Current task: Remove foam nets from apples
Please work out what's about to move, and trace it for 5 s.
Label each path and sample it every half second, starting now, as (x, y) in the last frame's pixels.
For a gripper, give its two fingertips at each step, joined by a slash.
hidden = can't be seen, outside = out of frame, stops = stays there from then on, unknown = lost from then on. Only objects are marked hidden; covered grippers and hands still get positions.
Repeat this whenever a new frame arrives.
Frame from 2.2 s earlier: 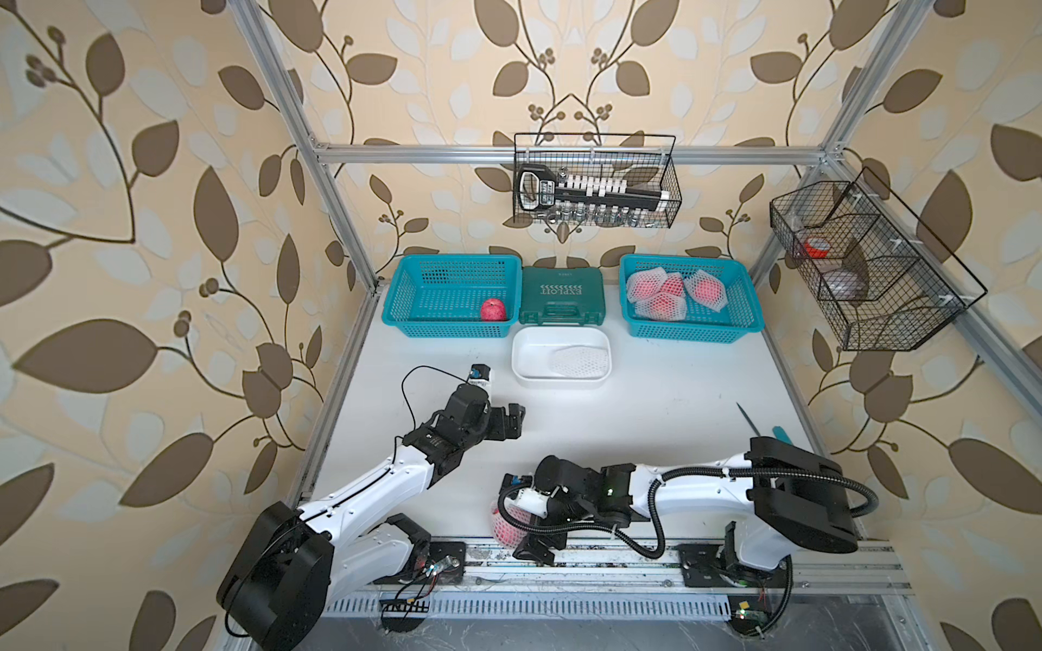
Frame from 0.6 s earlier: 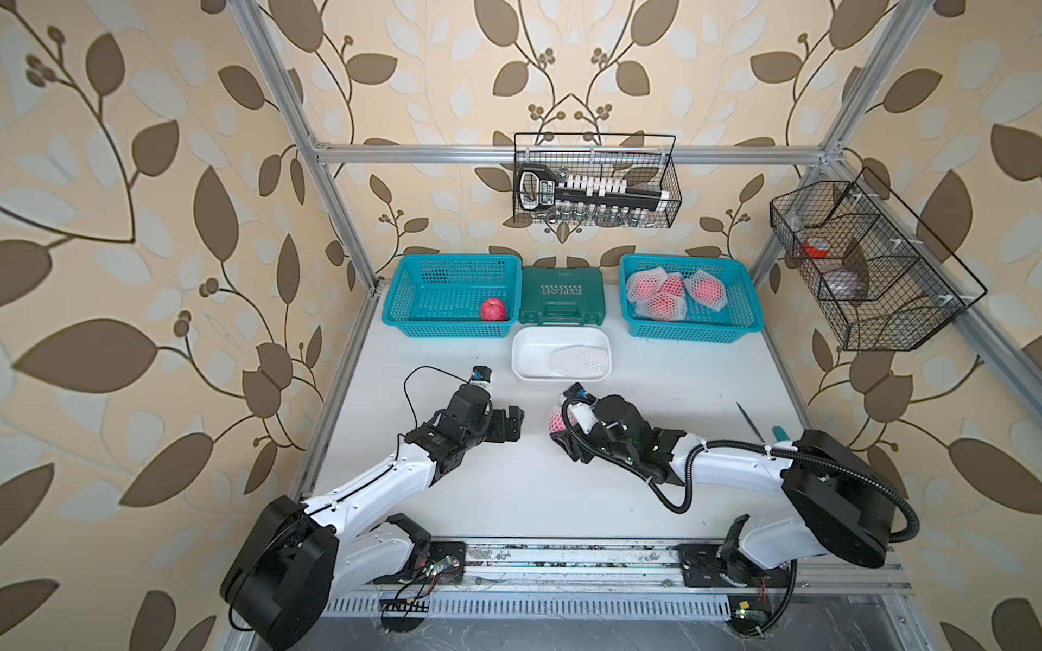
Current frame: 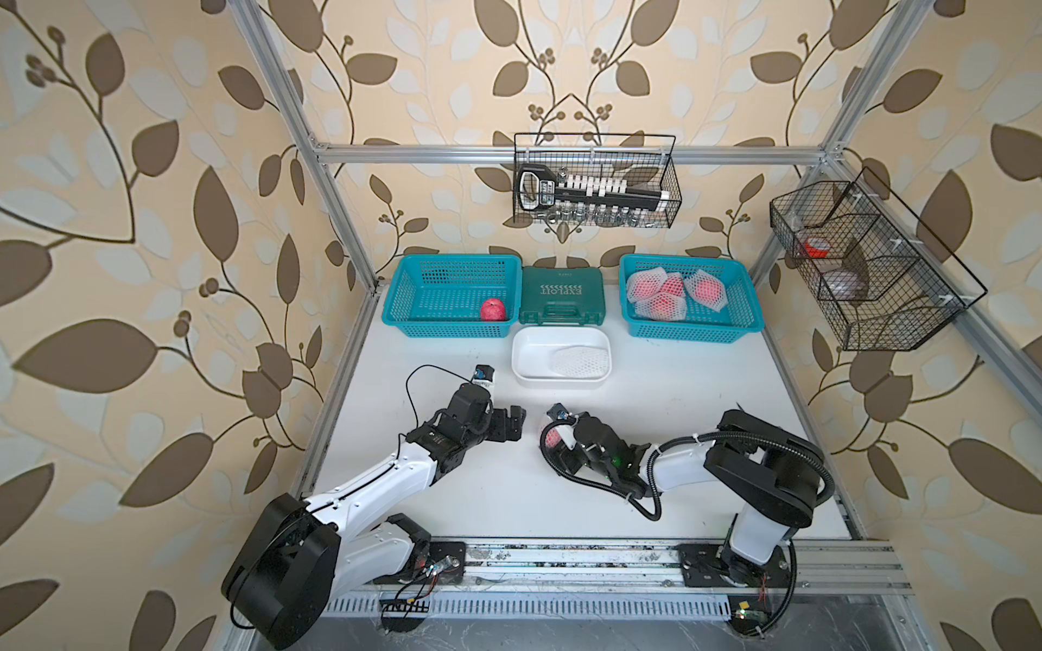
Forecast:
white foam net: (558, 435) (557, 435) (555, 435) (553, 436) (552, 436) (553, 433) (571, 381) (578, 349) (569, 351) (560, 353) (549, 353)
robot's left gripper: (486, 410)/(524, 414) (491, 406)/(529, 412) (499, 425)/(534, 435) (499, 424)/(534, 435) (497, 424)/(532, 434) (496, 425)/(531, 434) (494, 422)/(530, 432) (495, 413)/(531, 423) (494, 414)/(530, 425) (496, 414)/(532, 425) (513, 408)/(549, 423)
robot's right gripper: (541, 447)/(567, 420) (543, 428)/(569, 399) (547, 440)/(573, 414) (549, 434)/(561, 423) (552, 428)/(554, 426) (550, 416)/(551, 415) (576, 366)/(577, 365) (572, 328)/(573, 329) (560, 341)/(562, 341) (567, 342)/(577, 346) (581, 318)/(596, 322)

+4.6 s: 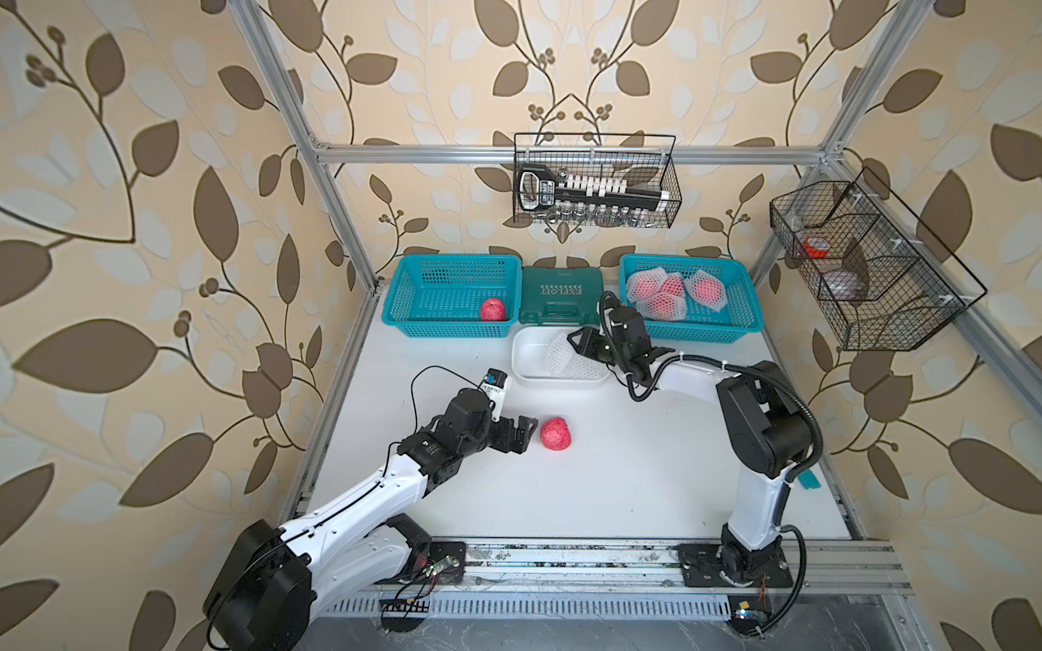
pinkish red apple: (555, 435) (555, 435) (555, 434) (556, 431) (558, 423) hidden hidden (492, 288) stops
robot's left gripper: (500, 412)/(536, 423) (521, 412)/(556, 430) (538, 423)/(571, 445) (547, 428)/(569, 443) (552, 395)/(575, 409) (470, 292)/(494, 294) (469, 278)/(490, 279) (480, 283)/(505, 281) (481, 283)/(507, 281) (466, 289)/(500, 289) (538, 373)/(574, 390)
robot's right gripper: (569, 336)/(581, 341) (587, 328)/(603, 331) (602, 400)/(626, 387) (581, 425)/(605, 394) (601, 409)/(632, 386) (613, 402)/(646, 382) (618, 403)/(652, 383) (620, 403)/(654, 383) (623, 402)/(657, 383) (670, 335)/(704, 343) (674, 280)/(704, 295)

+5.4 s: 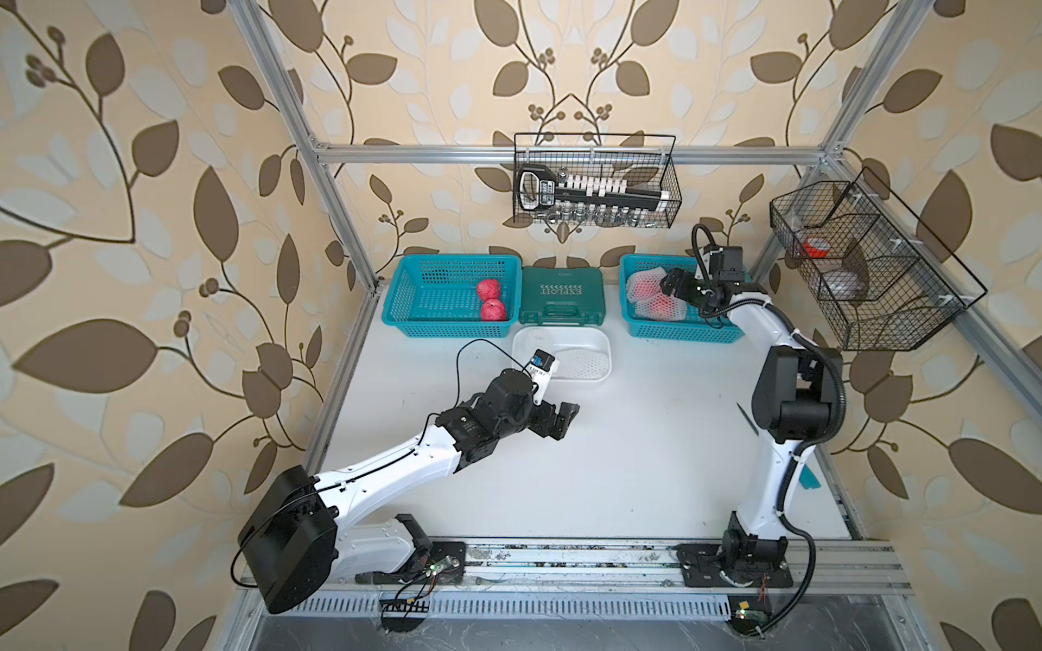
bright red apple: (663, 306) (663, 306) (663, 306) (663, 306) (663, 306) (664, 306) (666, 305) (672, 299) (681, 290) (632, 337) (588, 418)
white foam net: (661, 306) (661, 306) (661, 306) (661, 306) (661, 306) (662, 306) (665, 305) (670, 299) (677, 290) (627, 337) (583, 418)
robot's left gripper: (541, 389)/(577, 409) (542, 395)/(577, 414) (542, 397)/(577, 416) (542, 398)/(577, 417) (542, 399)/(577, 418) (542, 399)/(577, 418) (541, 400)/(576, 419) (540, 402)/(575, 421) (539, 400)/(574, 419) (535, 404)/(570, 424) (518, 417)/(552, 434)
robot's right gripper: (663, 282)/(694, 295) (654, 293)/(686, 298) (652, 295)/(681, 300) (653, 297)/(680, 302) (655, 298)/(676, 302) (657, 300)/(677, 304) (660, 297)/(679, 301) (666, 292)/(686, 296) (676, 278)/(696, 283) (629, 327)/(649, 327) (585, 409)/(604, 403)

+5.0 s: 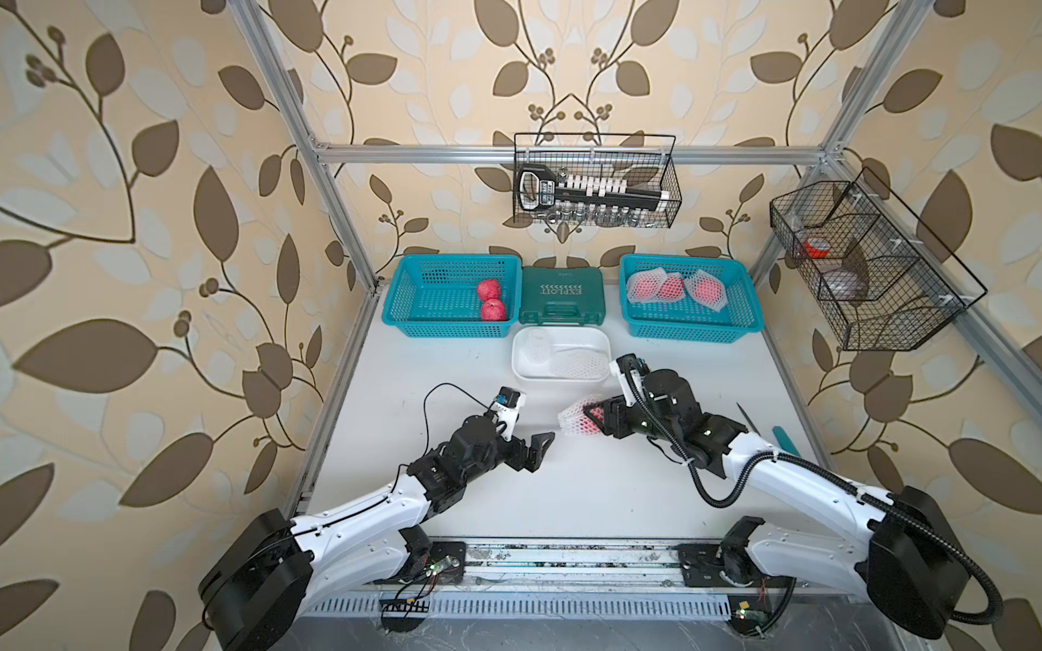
bright red apple: (588, 418) (578, 430) (576, 429) (576, 428) (576, 428) (574, 427) (564, 422) (559, 439) stops
white foam net: (583, 418) (575, 430) (572, 429) (572, 428) (573, 428) (571, 427) (562, 422) (557, 439) (560, 450) stops
robot's left gripper: (518, 417)/(552, 434) (519, 423)/(550, 441) (538, 424)/(566, 443) (546, 431)/(571, 453) (555, 439)/(568, 453) (557, 443)/(562, 449) (552, 430)/(553, 431) (548, 436)/(551, 437) (551, 444)/(562, 447) (539, 422)/(571, 438) (548, 438)/(575, 471)
robot's right gripper: (585, 409)/(604, 403) (572, 422)/(593, 415) (567, 421)/(596, 410) (591, 408)/(622, 392) (595, 405)/(627, 387) (596, 404)/(629, 387) (604, 398)/(639, 383) (605, 399)/(641, 385) (607, 397)/(643, 384) (606, 398)/(642, 385) (599, 411)/(632, 390)

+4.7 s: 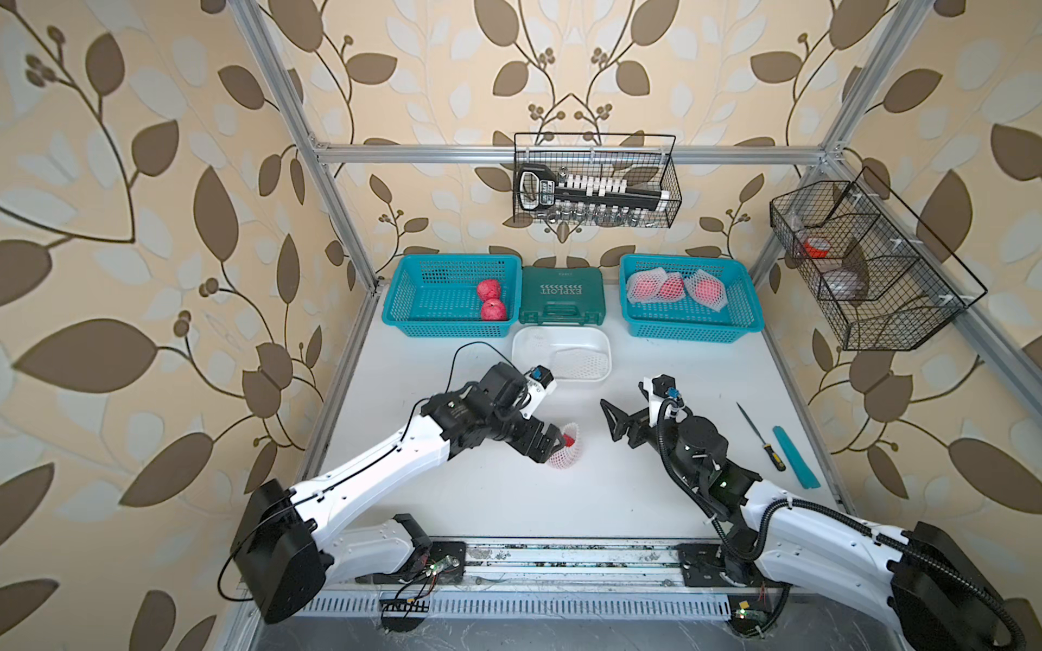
white foam net: (563, 446) (564, 445) (566, 444) (562, 442) (557, 440) (554, 400) (549, 346) (550, 338) (559, 348) stops
robot's left gripper: (531, 423)/(564, 445) (556, 424)/(583, 458) (572, 424)/(579, 433) (570, 418)/(571, 420) (564, 410)/(566, 411) (571, 398)/(573, 400) (543, 316)/(545, 316) (549, 316)/(550, 316) (556, 325)/(559, 325) (541, 342)/(564, 341) (520, 343)/(545, 346)

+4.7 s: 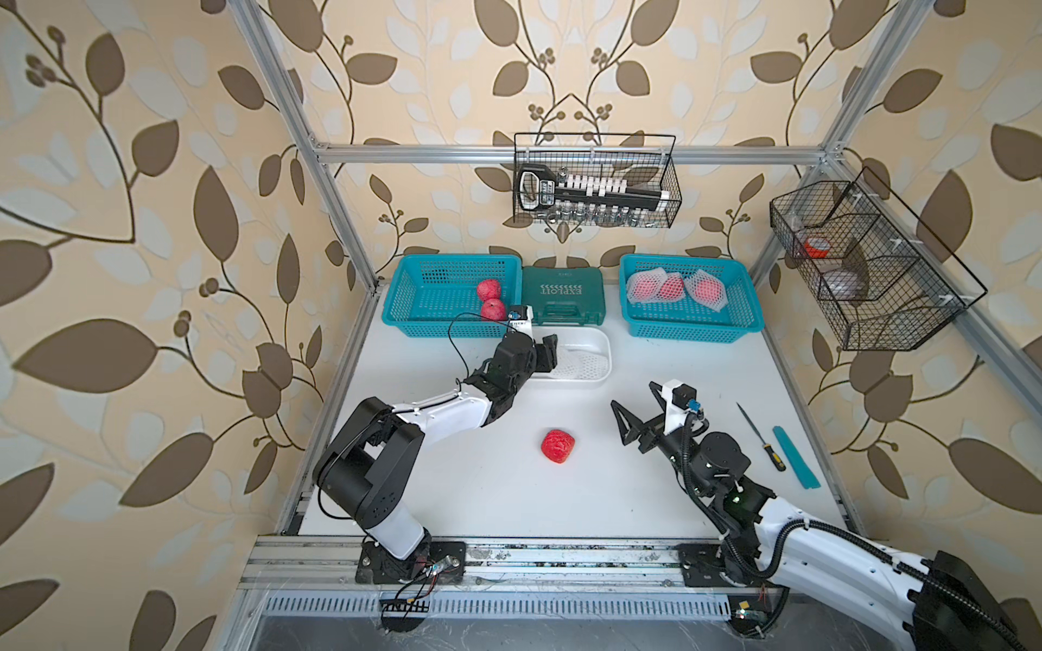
bright red apple: (557, 446) (557, 446) (557, 446) (557, 446) (557, 446) (557, 446) (557, 446) (558, 446) (558, 446) (558, 433) (511, 324)
robot's left gripper: (531, 338)/(556, 338) (519, 342)/(544, 346) (528, 355)/(549, 360) (539, 360)/(559, 365) (545, 361)/(564, 366) (538, 347)/(572, 357) (528, 415)/(564, 436) (540, 432)/(573, 455) (547, 445)/(568, 459) (547, 430)/(565, 443) (496, 317)/(516, 319)
robot's right gripper: (613, 403)/(649, 385) (611, 404)/(647, 386) (609, 405)/(645, 388) (609, 405)/(645, 387) (612, 403)/(648, 385) (611, 404)/(647, 386) (607, 429)/(636, 403) (589, 466)/(605, 427) (595, 451)/(616, 414) (604, 439)/(630, 406) (611, 431)/(642, 403)

